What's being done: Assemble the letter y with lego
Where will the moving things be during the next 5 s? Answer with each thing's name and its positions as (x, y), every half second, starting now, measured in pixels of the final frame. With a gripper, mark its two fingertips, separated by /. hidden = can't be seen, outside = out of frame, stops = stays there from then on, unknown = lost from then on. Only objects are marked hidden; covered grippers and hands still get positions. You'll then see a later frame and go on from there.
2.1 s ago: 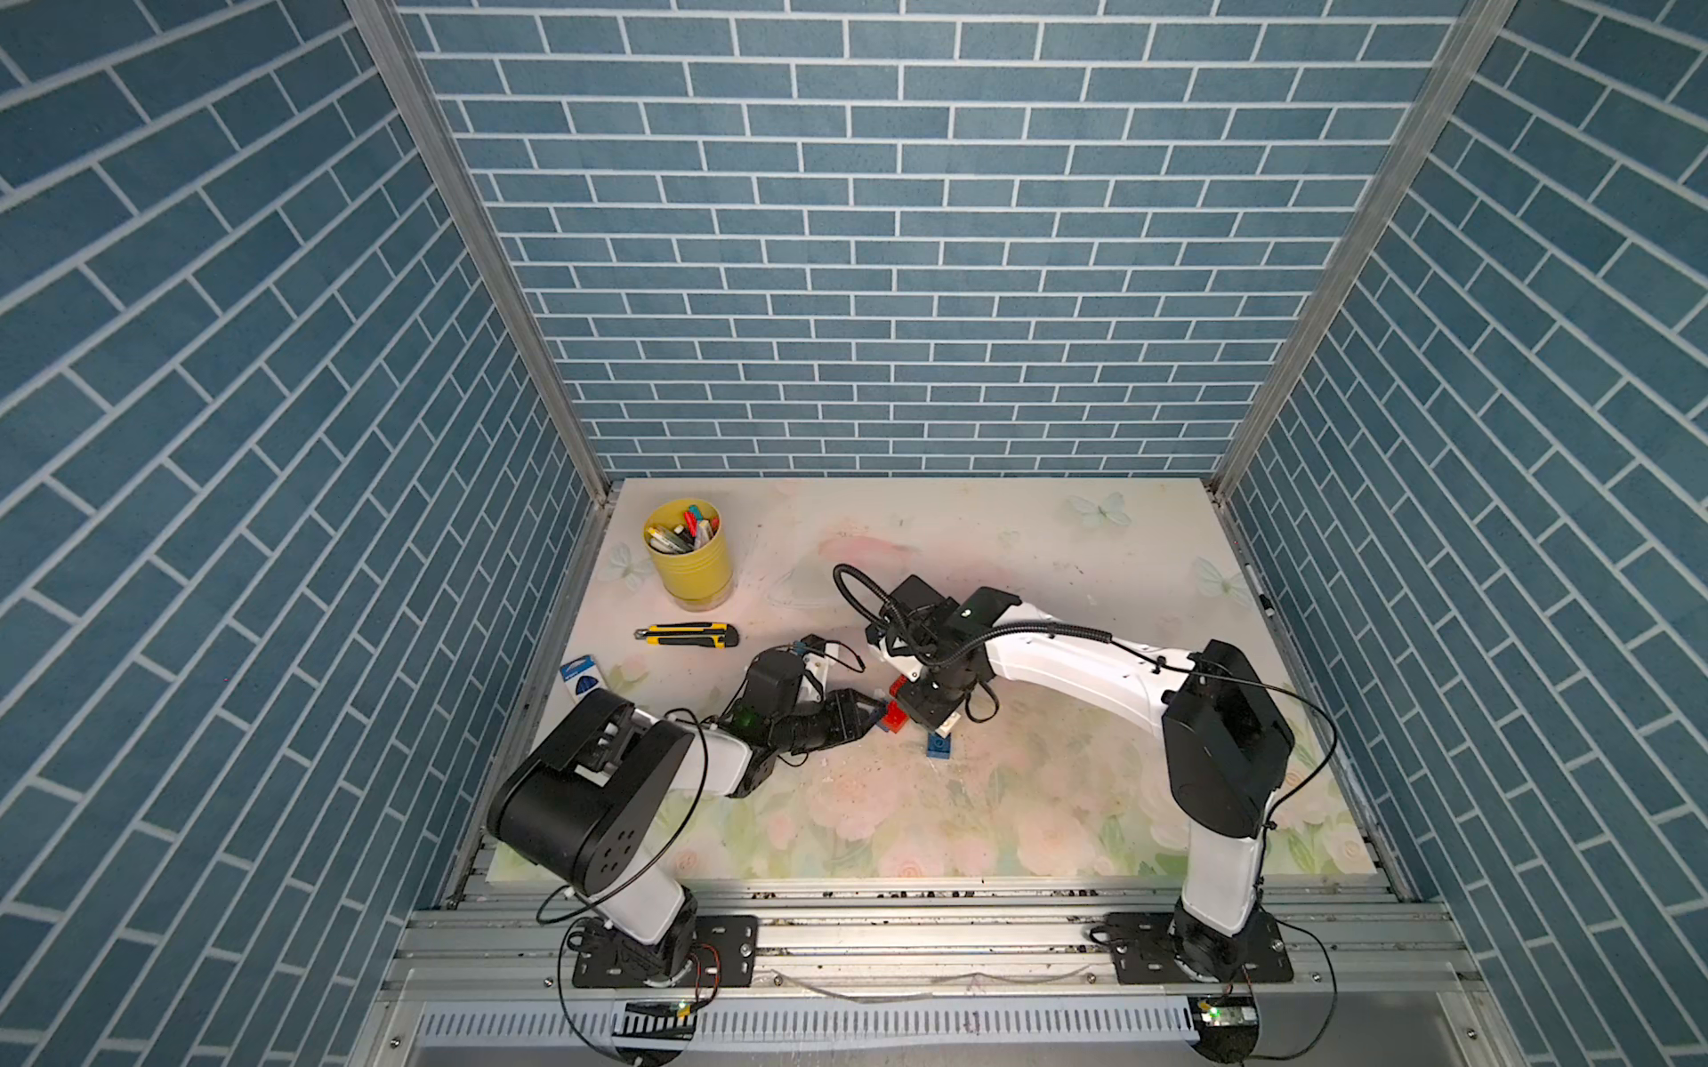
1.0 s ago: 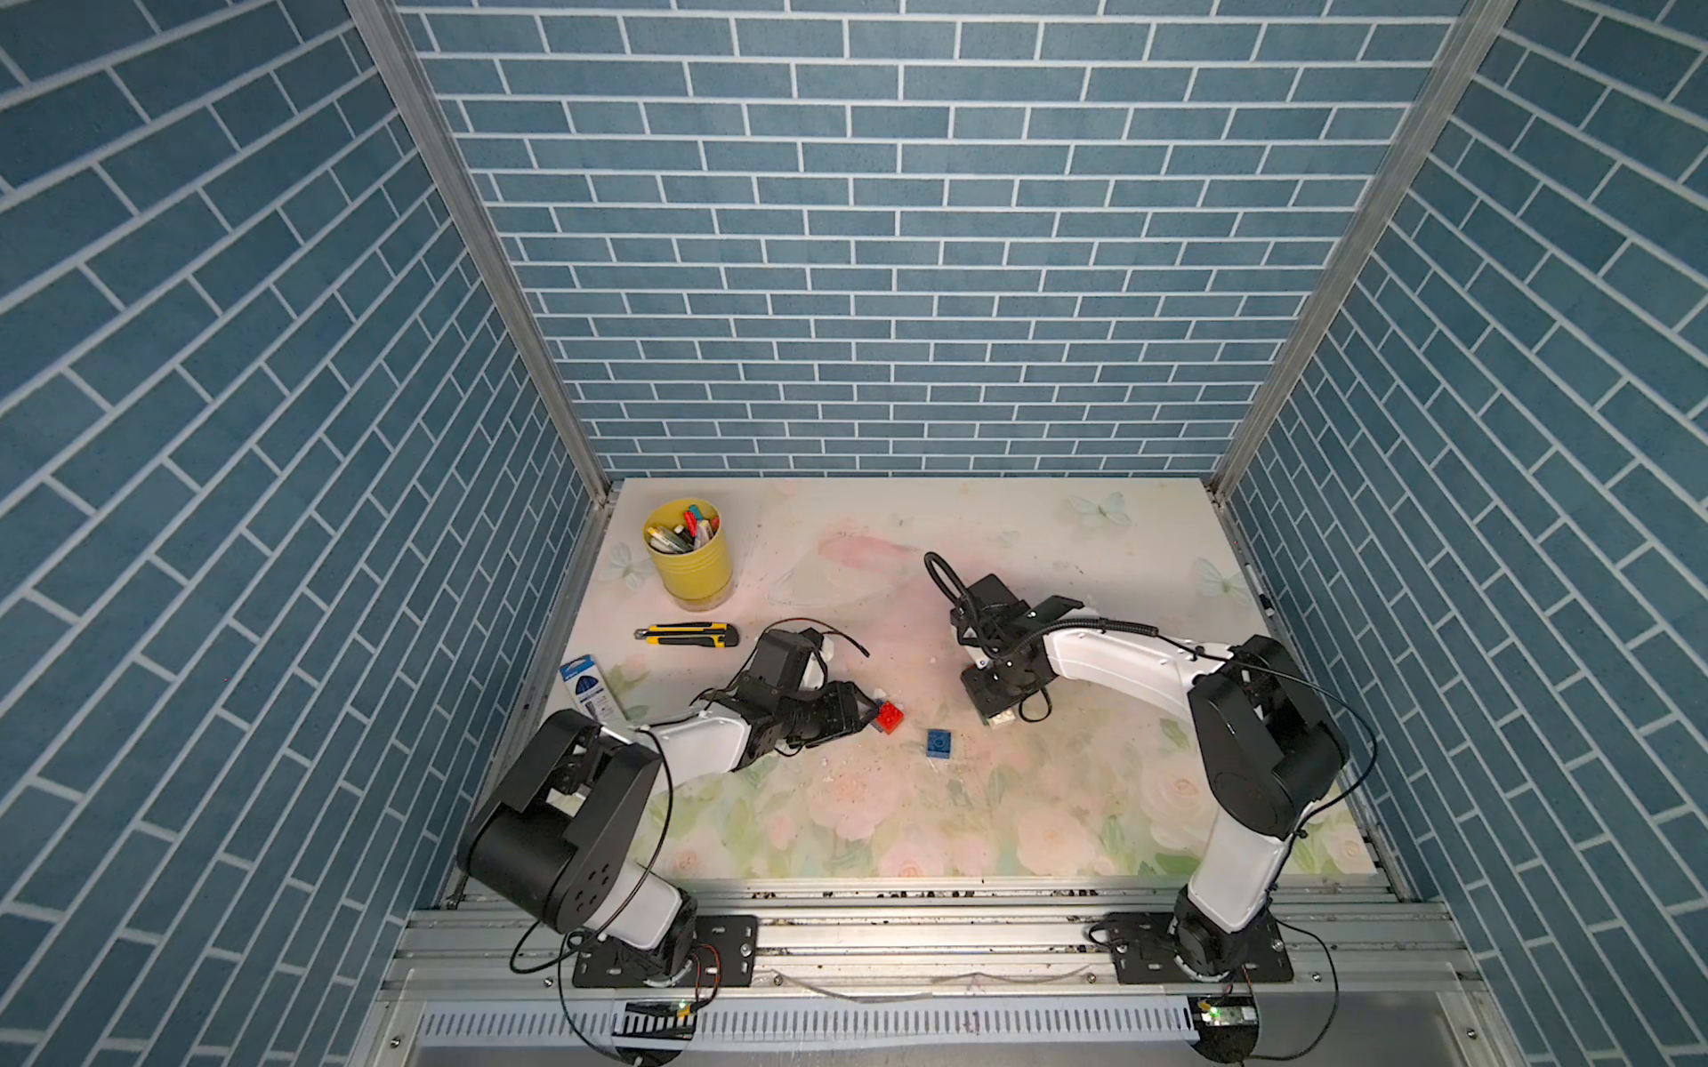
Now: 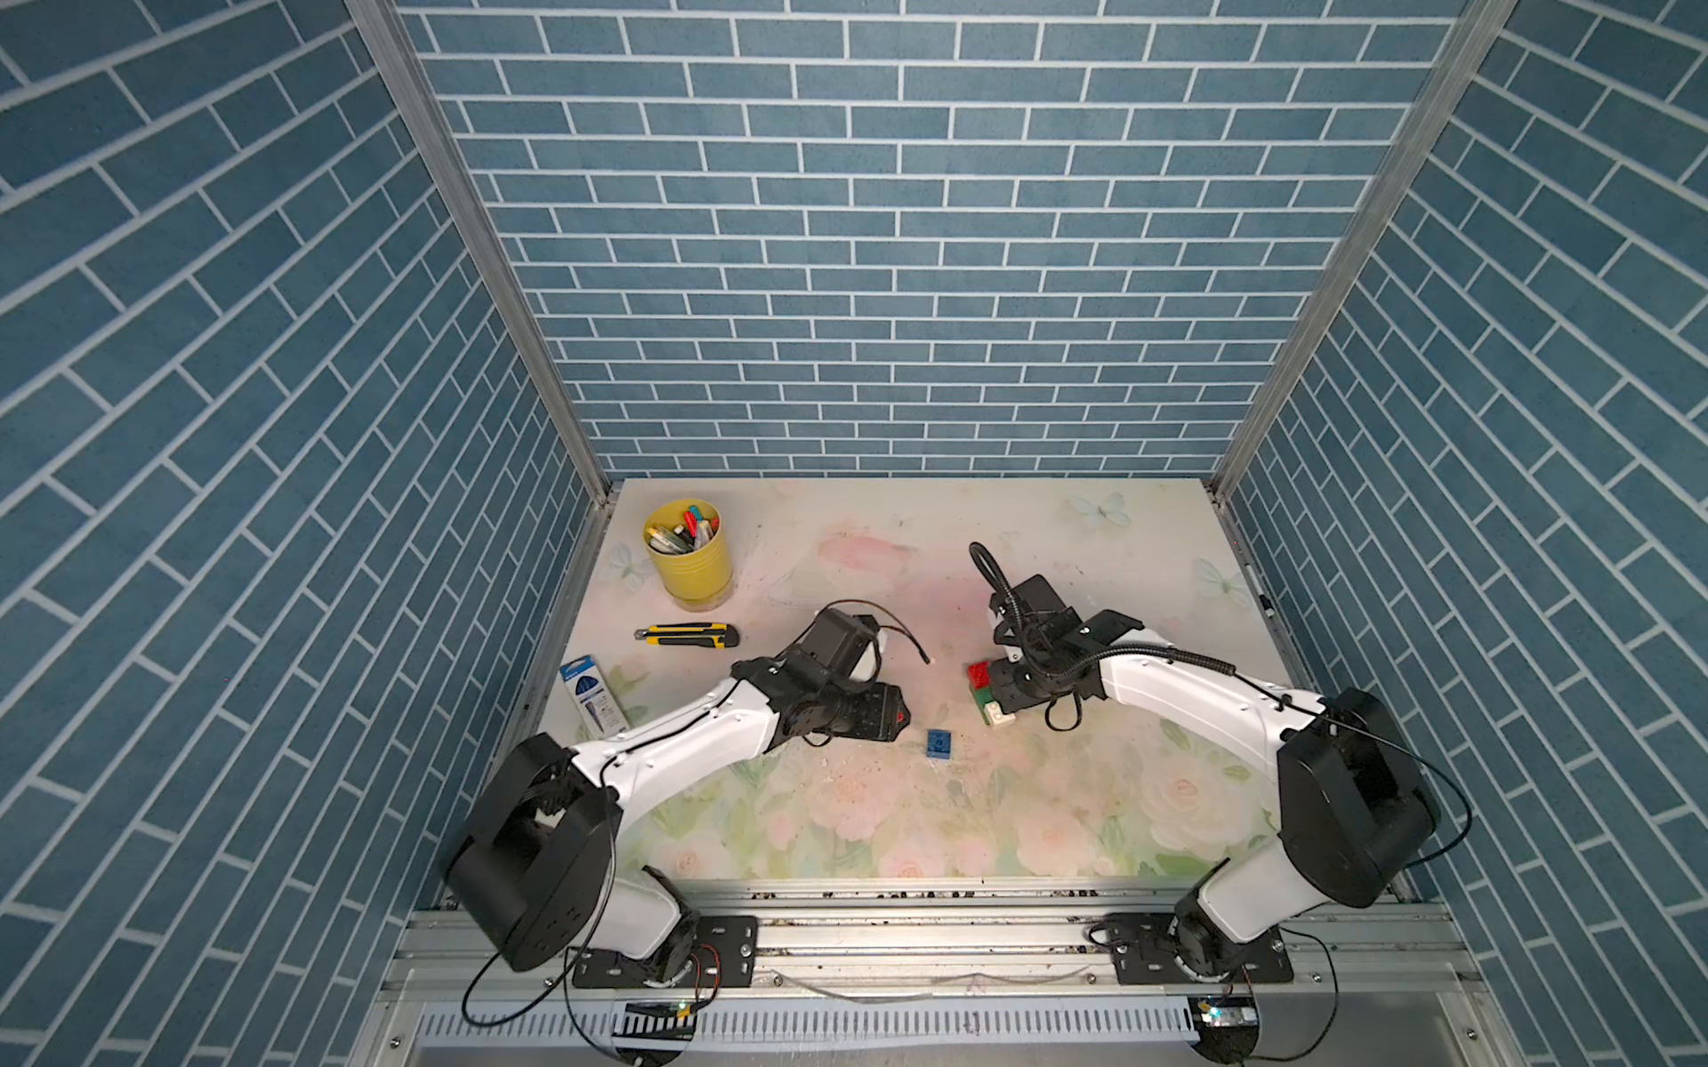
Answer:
small blue lego brick: (939, 744) hidden hidden (934, 723) (936, 721) (937, 718) (937, 720) (935, 722) (926, 721) stops
robot's left gripper: (874, 716)/(909, 719) (906, 746)/(944, 759) (906, 735)/(944, 747) (920, 713)/(945, 721) (936, 703)/(966, 711) (853, 718)/(890, 722) (835, 733)/(872, 736) stops
robot's right gripper: (994, 691)/(1026, 682) (1014, 707)/(1047, 702) (1013, 709)/(1045, 705) (1012, 708)/(1044, 704) (1011, 706)/(1042, 703) (948, 687)/(981, 680) (924, 705)/(947, 702) (923, 714)/(940, 712) (905, 722)/(916, 723) (926, 706)/(943, 713) (965, 692)/(990, 693)

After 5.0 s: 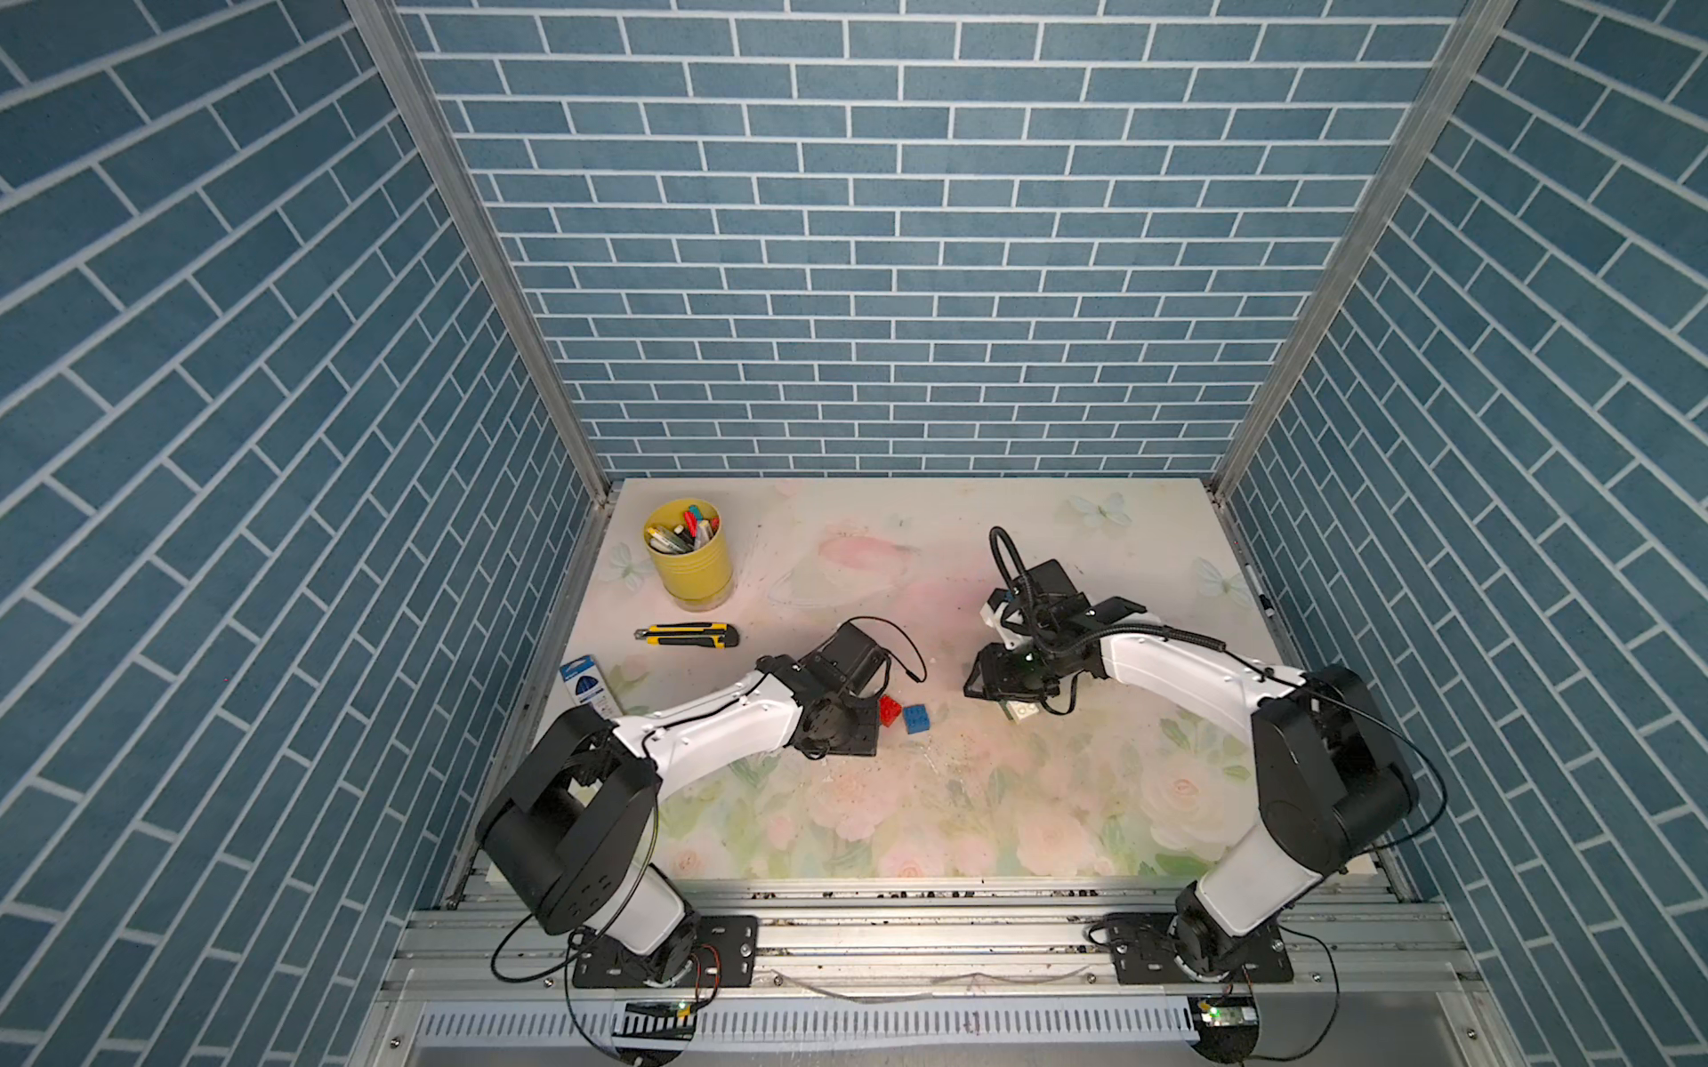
red, green and white lego piece: (1009, 688) (1009, 688) (979, 693) (950, 697) (921, 702) stops
robot's left gripper: (841, 736)/(873, 737) (848, 742)/(878, 743) (836, 755)/(866, 756) (826, 753)/(857, 753) stops
robot's right gripper: (965, 692)/(990, 693) (997, 702)/(1029, 699) (983, 694)/(998, 691) (935, 694)/(952, 690) (913, 705)/(930, 701) (911, 712)/(927, 709) (909, 714)/(926, 710) (908, 717)/(925, 713) (912, 720)/(928, 716) stops

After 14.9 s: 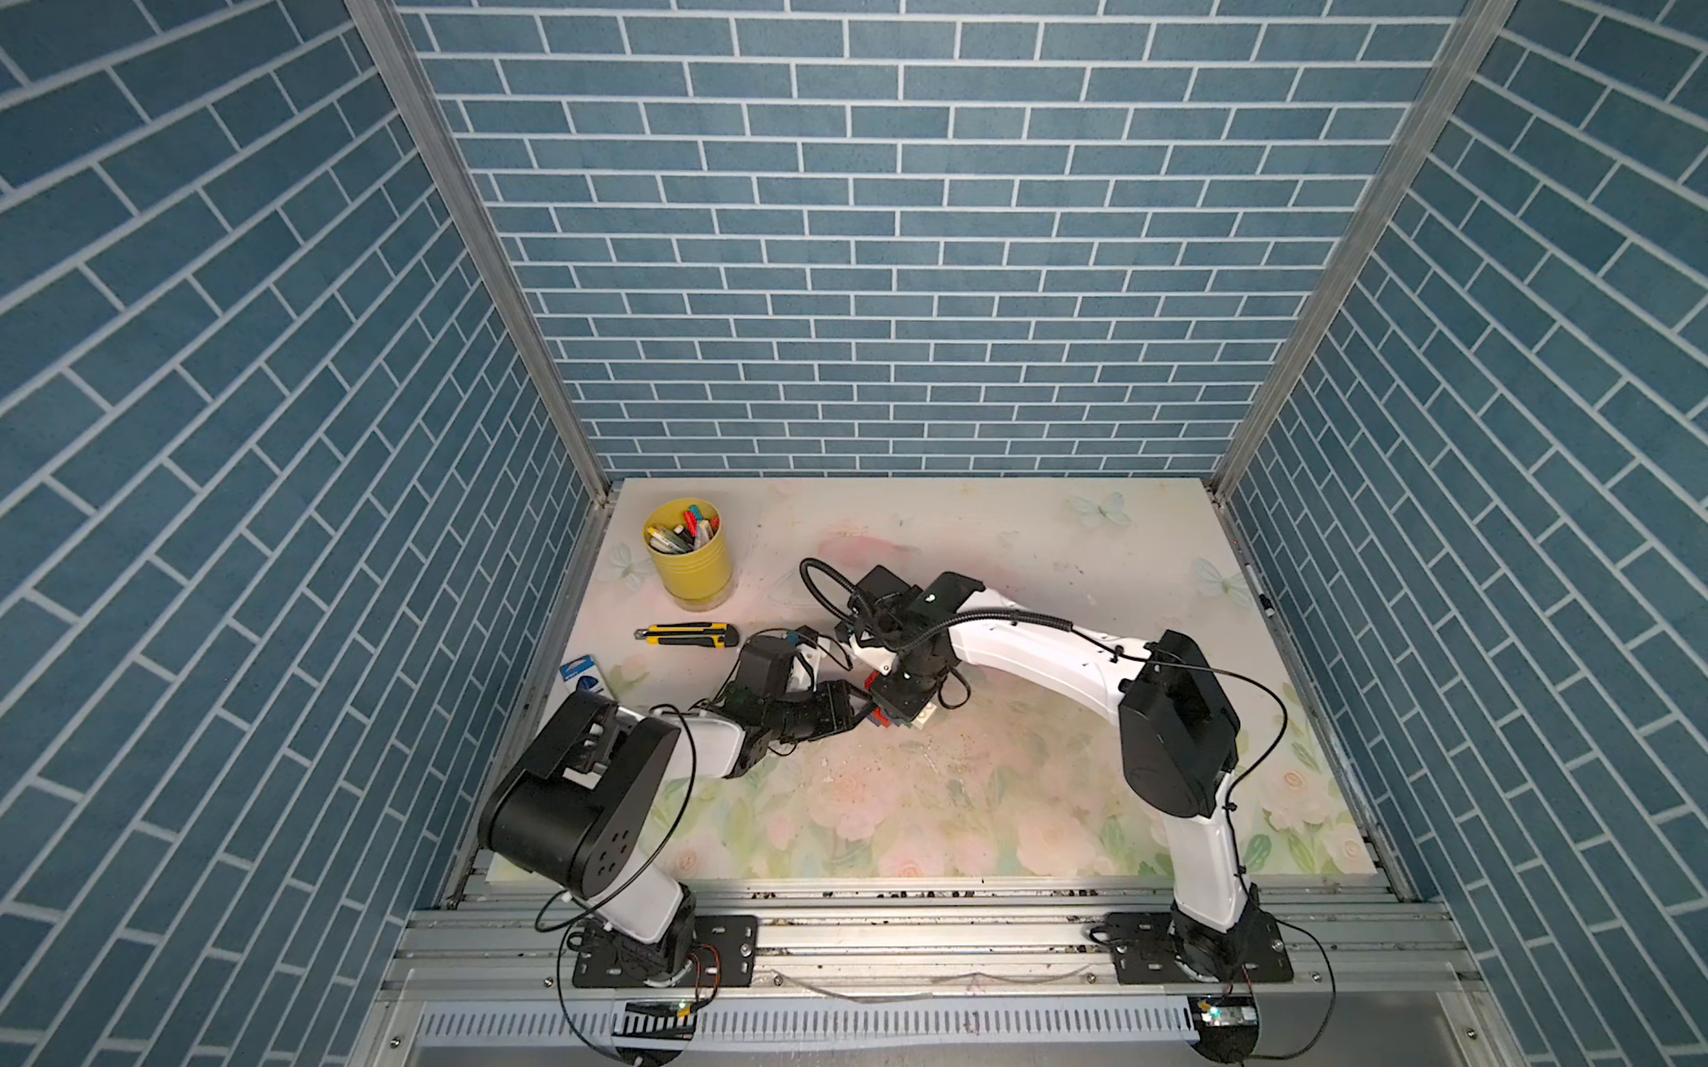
robot's left gripper: (851, 714)/(873, 707) (851, 714)/(873, 707) (851, 715)/(873, 708) (852, 715)/(873, 708) (850, 713)/(872, 706) (830, 729)/(856, 719) (813, 743)/(842, 732) stops
robot's right gripper: (892, 714)/(905, 698) (892, 714)/(907, 699) (889, 717)/(903, 701) (888, 716)/(903, 702) (889, 715)/(904, 700) (889, 713)/(904, 699) (897, 694)/(912, 687) (885, 687)/(895, 686) (889, 694)/(899, 695) (905, 669)/(920, 672) (941, 708)/(953, 708)

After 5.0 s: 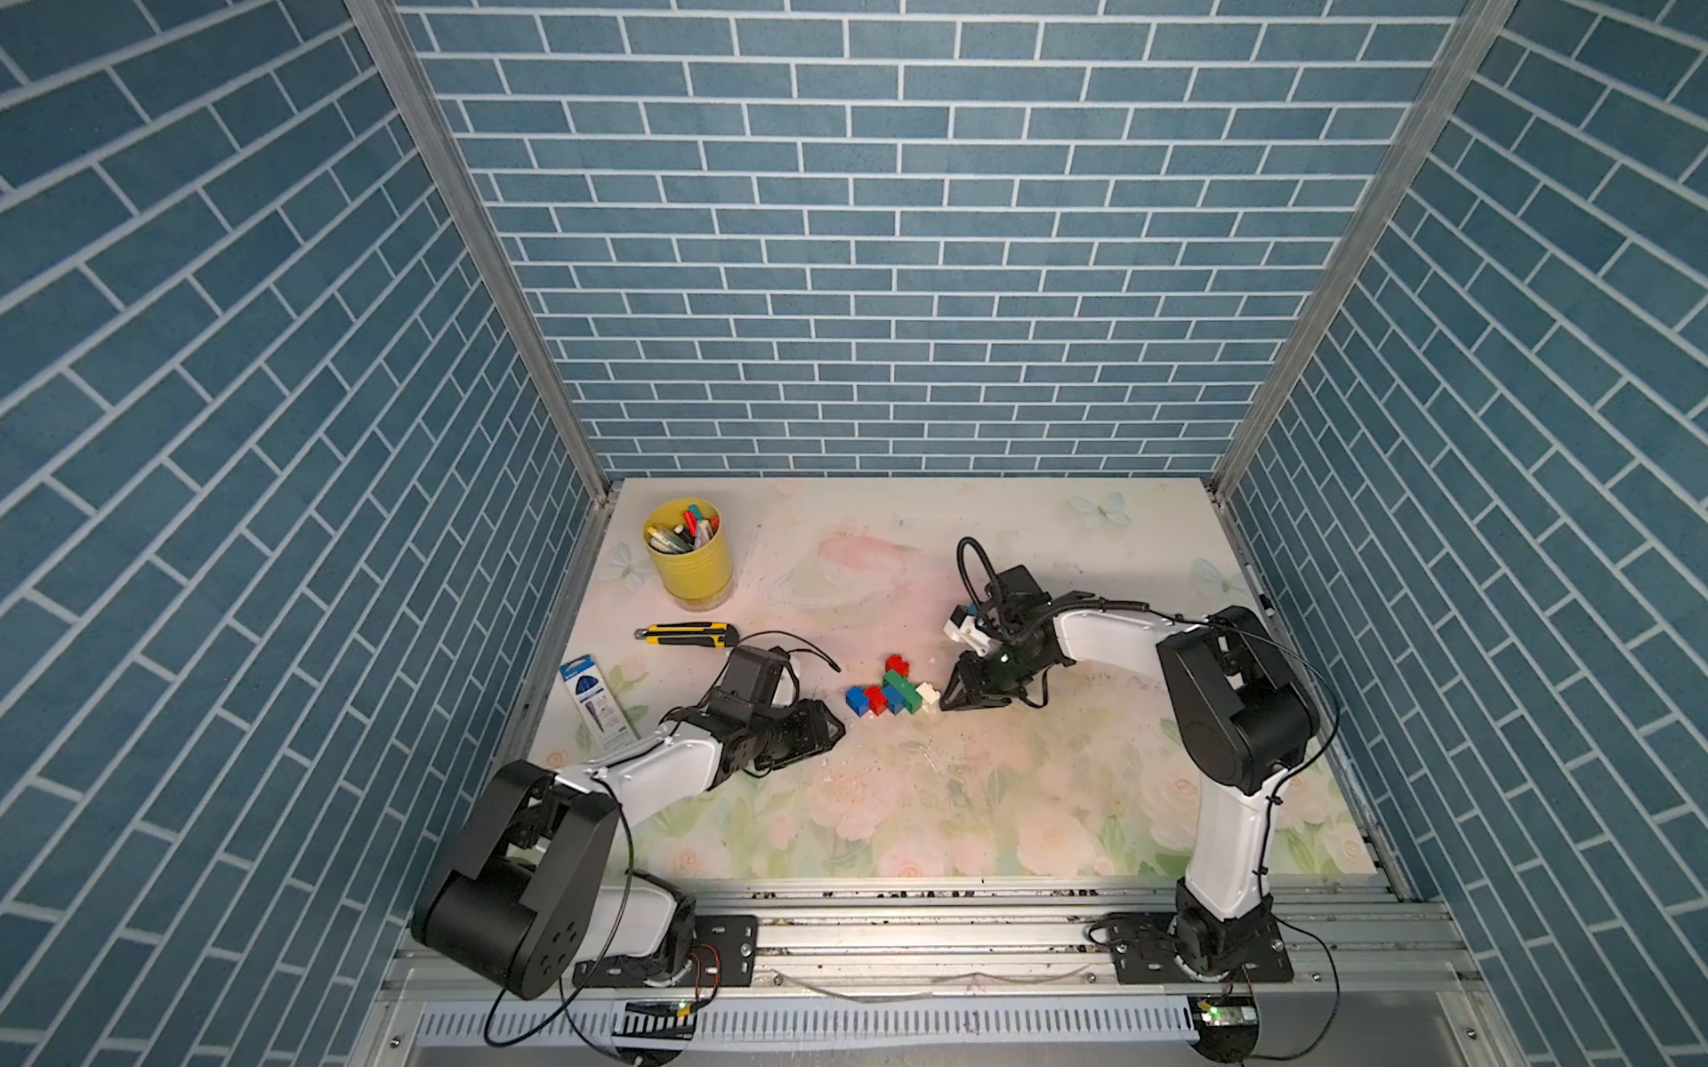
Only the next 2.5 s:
robot's left gripper: (814, 742)/(843, 731) (812, 743)/(841, 731) (776, 699)/(829, 683) (662, 598)/(732, 591) (657, 630)/(723, 629) (670, 648)/(735, 650)
robot's right gripper: (941, 708)/(953, 708) (926, 681)/(936, 681) (965, 659)/(1007, 656) (1136, 610)/(1205, 623) (1151, 662)/(1217, 677) (1151, 633)/(1217, 648)

